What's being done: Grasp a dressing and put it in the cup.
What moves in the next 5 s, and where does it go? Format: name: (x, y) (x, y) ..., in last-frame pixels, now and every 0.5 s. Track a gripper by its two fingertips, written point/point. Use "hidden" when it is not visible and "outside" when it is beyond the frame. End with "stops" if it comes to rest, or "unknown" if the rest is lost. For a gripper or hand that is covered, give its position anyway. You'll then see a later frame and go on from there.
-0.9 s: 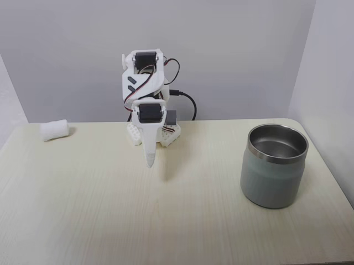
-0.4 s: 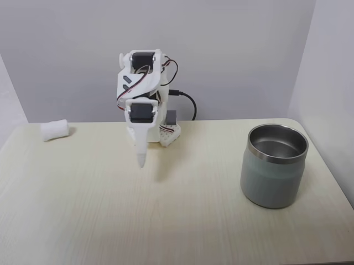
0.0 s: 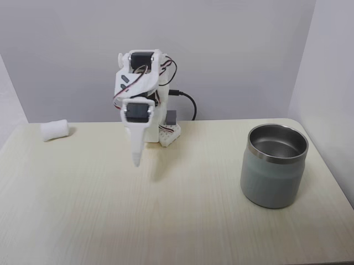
white gauze roll: (55, 130) (55, 130) (55, 130) (55, 130) (55, 130) (55, 130) (58, 120) (51, 113) (89, 120) (197, 111) (262, 106)
white robot gripper: (137, 166)/(138, 162) (111, 123)/(113, 120) (60, 102)/(63, 98) (67, 98)/(69, 93) (50, 121)/(55, 112) (49, 144)/(55, 131) (51, 132)/(56, 123) (41, 122)/(49, 115) (79, 132)/(87, 123) (200, 123)/(191, 118) (275, 113)/(257, 117)

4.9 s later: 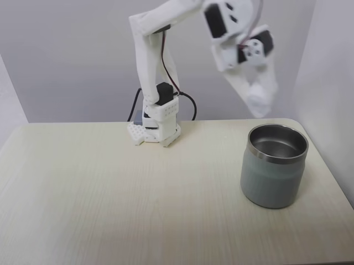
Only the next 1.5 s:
white gauze roll: (258, 100) (276, 128) (267, 135) hidden
white robot gripper: (272, 107)/(254, 112) (287, 134)/(269, 137) (278, 141)/(260, 141) (293, 140)/(261, 139)

